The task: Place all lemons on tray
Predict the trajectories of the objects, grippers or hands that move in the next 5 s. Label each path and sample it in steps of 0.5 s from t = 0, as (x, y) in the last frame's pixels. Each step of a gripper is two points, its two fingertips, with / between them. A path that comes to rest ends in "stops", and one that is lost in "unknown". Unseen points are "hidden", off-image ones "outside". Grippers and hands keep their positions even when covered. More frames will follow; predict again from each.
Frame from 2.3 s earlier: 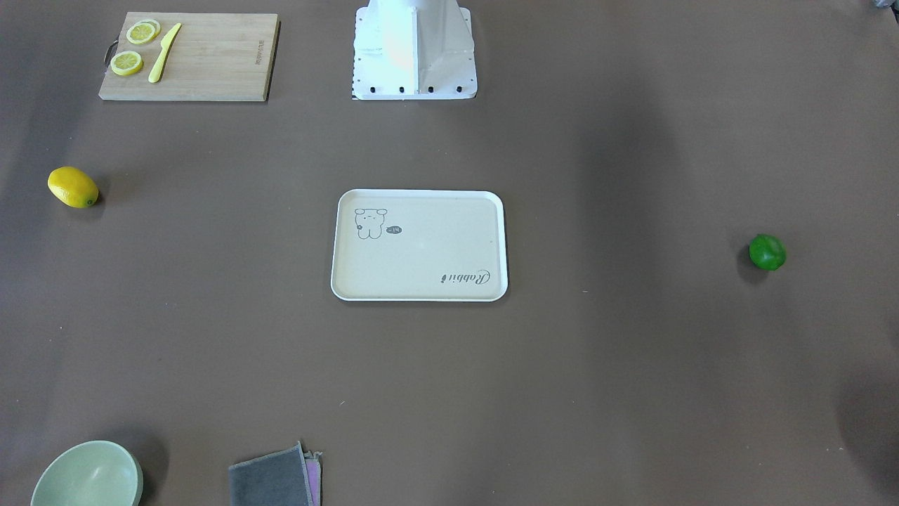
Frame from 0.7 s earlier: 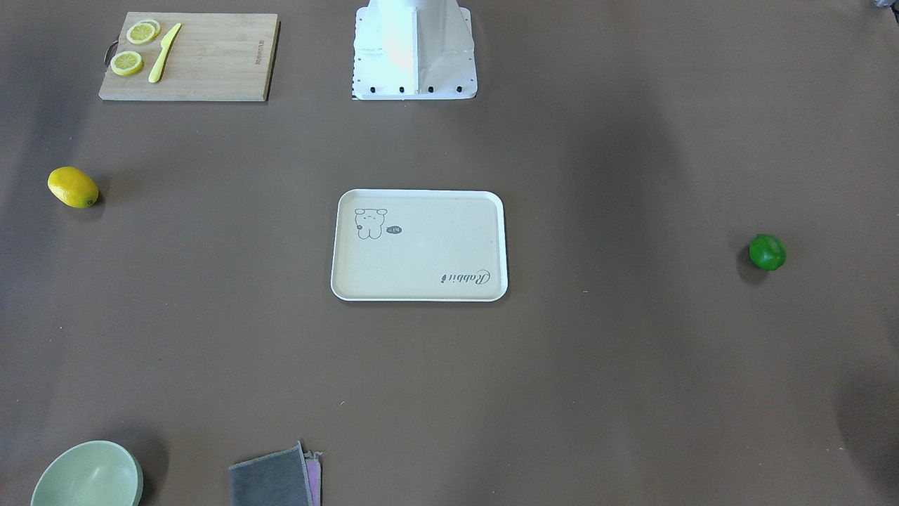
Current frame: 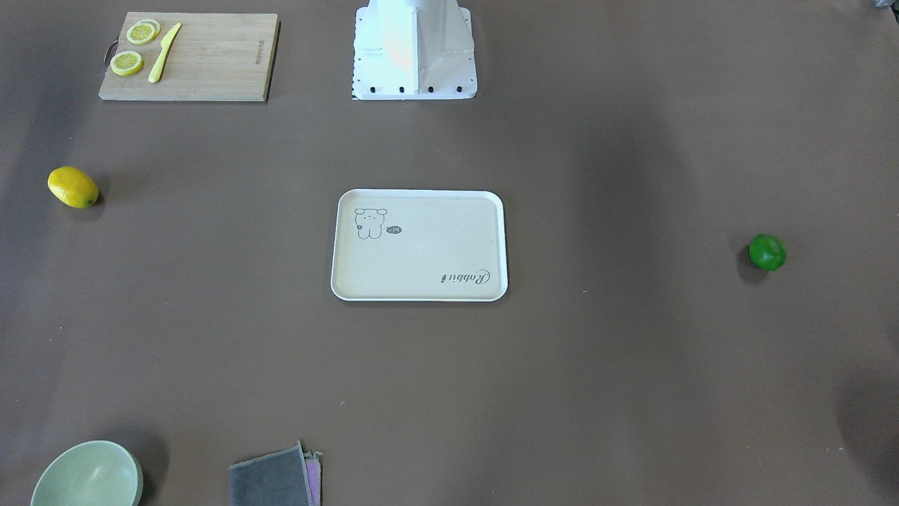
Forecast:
green lime: (767, 252) (767, 252) (767, 252) (767, 252) (767, 252) (767, 252) (759, 253) (749, 256) (739, 258) (645, 259) (555, 256)
robot's left gripper: outside outside/(860, 194) (864, 254)/(809, 223) (843, 269)/(791, 241) (814, 273)/(767, 250) (801, 266)/(756, 247) (790, 264)/(746, 245) (777, 266)/(743, 250) (753, 266)/(728, 254) (662, 276)/(638, 263) (511, 252)/(488, 240)

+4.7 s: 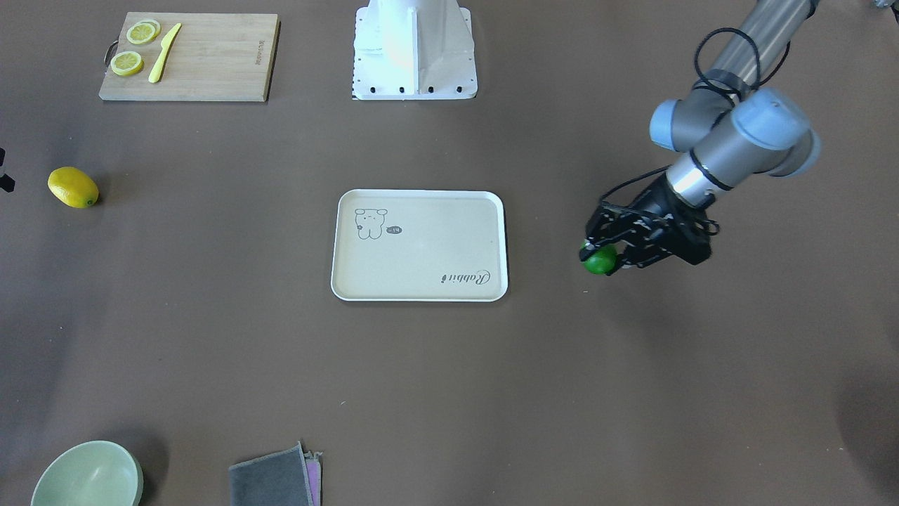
green lime: (601, 259) (529, 254) (457, 250) (450, 234) (451, 230) (449, 233) stops
yellow lemon: (73, 187) (73, 187) (73, 187) (73, 187) (73, 187) (73, 187) (73, 187) (76, 188) (103, 200) (129, 211) (192, 223)
robot's left gripper: (602, 269)/(579, 257) (485, 245)/(462, 233) (484, 243)/(444, 223) (546, 241)/(501, 215) (656, 249)/(610, 217) (666, 248)/(620, 216) (665, 247)/(620, 215) (666, 247)/(620, 214) (664, 246)/(619, 213) stops
robot's right gripper: outside outside outside outside outside (40, 173)/outside (62, 176)/(9, 204) (73, 177)/(24, 205) (74, 186)/(38, 207) (109, 203)/(72, 218) (250, 219)/(215, 224)

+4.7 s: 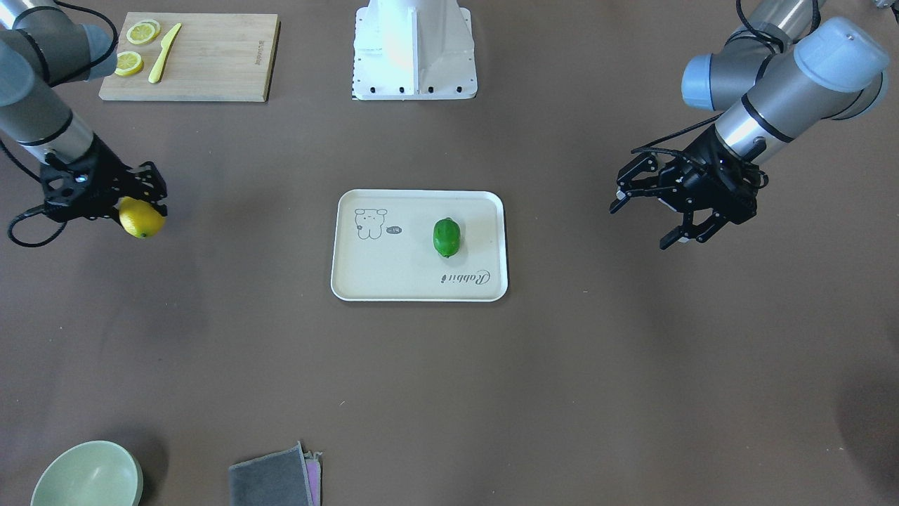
yellow lemon: (139, 215) (222, 228) (304, 241) (387, 254) stops
robot's left gripper: (659, 244)/(614, 212) (657, 244)/(612, 212) (656, 245)/(611, 213) (657, 246)/(611, 214) (662, 246)/(617, 215) (738, 259)/(687, 228) outside/(856, 233) outside outside outside outside
robot's right gripper: (151, 214)/(114, 225) (300, 222)/(266, 223) (379, 245)/(336, 241) (355, 240)/(301, 240) (143, 233)/(79, 241) outside outside outside outside outside outside

